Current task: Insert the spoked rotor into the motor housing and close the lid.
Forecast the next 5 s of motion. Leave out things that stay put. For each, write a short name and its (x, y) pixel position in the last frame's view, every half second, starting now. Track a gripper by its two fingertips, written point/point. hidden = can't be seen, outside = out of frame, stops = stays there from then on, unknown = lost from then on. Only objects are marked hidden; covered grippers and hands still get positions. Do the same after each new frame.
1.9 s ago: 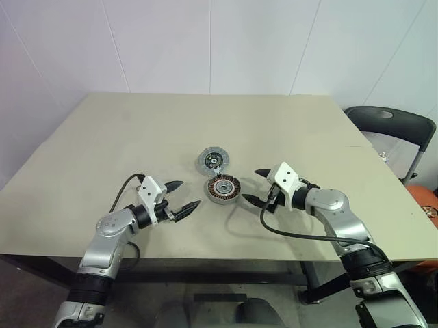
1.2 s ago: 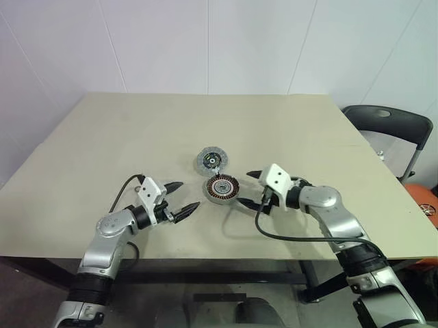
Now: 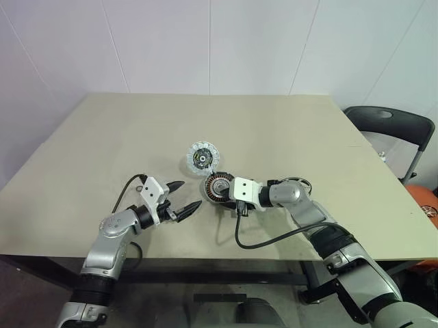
motor housing with copper coils: (220, 188) (220, 191) (220, 208) (219, 219) (220, 219) (220, 218) (221, 219) (222, 219) stops
round silver lid with circuit board: (203, 158) (202, 161) (198, 177) (195, 191) (195, 191) (194, 191) (197, 190) (201, 189) stops
small metal ring: (139, 189) (139, 189) (139, 189) (137, 189) hidden hidden hidden (146, 187) (146, 187) hidden (151, 187)
left gripper: (185, 182)/(202, 201) (184, 183)/(201, 203) (181, 186)/(198, 206) (179, 184)/(196, 204) (172, 181)/(190, 199) (154, 177)/(174, 191) (142, 179)/(164, 188) (130, 180)/(153, 185) (143, 183)/(154, 186) (148, 184)/(155, 187) (151, 184)/(158, 185)
right gripper: (220, 192)/(220, 203) (220, 195)/(220, 207) (222, 211)/(222, 224) (222, 214)/(222, 229) (222, 183)/(219, 200) (223, 168)/(219, 187) (224, 165)/(219, 183) stops

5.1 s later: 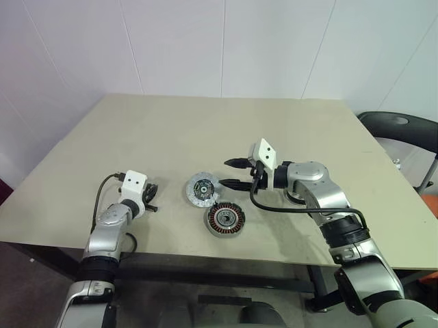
motor housing with copper coils: (226, 219) (228, 220) (232, 221) (232, 221) (233, 222) (234, 223) (232, 223) (226, 223) stops
round silver lid with circuit board: (204, 189) (206, 190) (210, 190) (210, 191) (211, 192) (212, 193) (210, 193) (204, 193) stops
small metal ring: (151, 187) (154, 188) (159, 187) (160, 188) (160, 188) (158, 187) (166, 185) (187, 180) (197, 156) (209, 177) (218, 191)
spoked rotor: (301, 193) (304, 194) (310, 195) (310, 195) (311, 196) (312, 196) (309, 196) (302, 194) stops
left gripper: (152, 184)/(158, 185) (145, 182)/(161, 185) (144, 179)/(168, 184) (148, 180)/(170, 186) (152, 182)/(164, 186) (155, 183)/(161, 185) (164, 182)/(169, 184) (185, 178)/(190, 180) (194, 153)/(201, 157) (207, 174)/(212, 179) (216, 186)/(221, 192)
right gripper: (224, 163)/(218, 181) (223, 163)/(218, 181) (221, 163)/(216, 182) (221, 163)/(216, 182) (220, 163)/(215, 182) (220, 163)/(215, 181) (221, 163)/(215, 182) (222, 165)/(216, 183) (227, 165)/(222, 183) (236, 177)/(232, 194) (239, 184)/(235, 201)

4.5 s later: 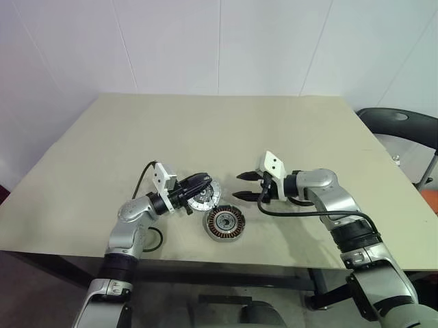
small metal ring: (209, 177) (218, 191) (227, 204) (227, 216) (228, 219) hidden hidden (228, 219) hidden hidden hidden
left gripper: (207, 174)/(212, 179) (216, 186)/(221, 192) (225, 199)/(229, 206) (227, 209)/(229, 217) (227, 213)/(230, 221) (229, 215)/(232, 223) (231, 216)/(233, 223) (232, 206)/(237, 232) (232, 209)/(236, 226) (232, 214)/(234, 219) (230, 213)/(231, 217)
right gripper: (236, 177)/(232, 194) (239, 184)/(235, 201) (241, 191)/(238, 208) (240, 193)/(239, 211) (242, 199)/(242, 217) (246, 200)/(244, 218) (247, 200)/(245, 218) (248, 198)/(246, 217) (250, 198)/(247, 216) (252, 197)/(249, 215) (253, 195)/(249, 212)

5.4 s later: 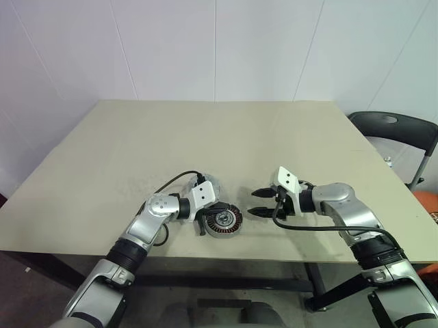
spoked rotor: (298, 192) (300, 192) (297, 190) (296, 189) (296, 189) (296, 189) (296, 189) (296, 189) (297, 187) (298, 183) (284, 181)
left gripper: (230, 205)/(228, 209) (229, 213)/(230, 218) (230, 218)/(231, 221) (238, 198)/(240, 201) (210, 178)/(211, 180) (183, 185)/(185, 187) (175, 194)/(177, 196) (177, 195)/(178, 197) (179, 198)/(180, 200) (184, 196)/(185, 198) (186, 197)/(187, 199)
right gripper: (251, 193)/(247, 211) (250, 191)/(246, 208) (251, 190)/(246, 207) (251, 191)/(246, 207) (272, 183)/(266, 199) (302, 181)/(294, 196) (314, 179)/(313, 184) (308, 194)/(309, 196) (298, 189)/(299, 194) (296, 185)/(299, 191) (284, 175)/(283, 181)

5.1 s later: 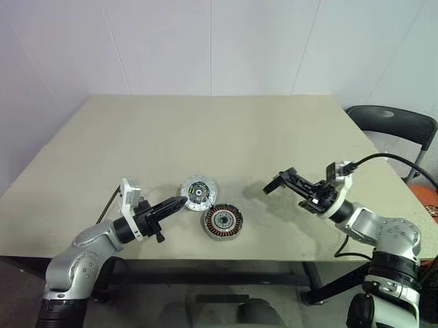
spoked rotor: (280, 180) (276, 200) (281, 208) (287, 212) (279, 215) (252, 218) (225, 221) (217, 219) (220, 221) (221, 216) (223, 209)
left gripper: (186, 197)/(188, 199) (186, 197)/(188, 199) (185, 200)/(186, 202) (183, 203)/(185, 205) (183, 207)/(184, 209) (182, 212)/(183, 214) (181, 218)/(183, 220) (180, 219)/(181, 221) (179, 220)/(180, 222) (184, 218)/(186, 221) (187, 217)/(188, 220)
right gripper: (281, 173)/(279, 178) (275, 194)/(274, 198) (282, 205)/(282, 209) (290, 213)/(291, 217) (282, 217)/(284, 220) (256, 219)/(258, 223) (230, 222)/(232, 225) (222, 220)/(224, 223) (223, 221)/(225, 224) (226, 217)/(227, 220) (228, 210)/(229, 213)

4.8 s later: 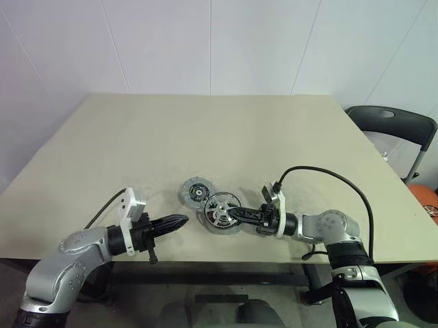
motor housing with copper coils: (222, 217) (223, 222) (223, 223) (223, 223) (223, 223) (222, 223) (224, 223) stops
round silver lid with circuit board: (198, 193) (198, 193) (198, 194) (198, 195) (198, 195) (195, 195) (194, 197) (192, 202) (189, 207) stops
spoked rotor: (222, 210) (224, 209) (224, 213) (224, 215) (224, 215) (222, 217) (224, 219) (225, 221) stops
right gripper: (227, 210)/(229, 214) (229, 209)/(231, 212) (229, 213)/(230, 216) (229, 216)/(230, 219) (229, 215)/(230, 219) (230, 207)/(235, 220) (233, 208)/(239, 219) (230, 210)/(234, 218) (228, 213)/(229, 216) (230, 219)/(231, 222) (236, 223)/(236, 225)

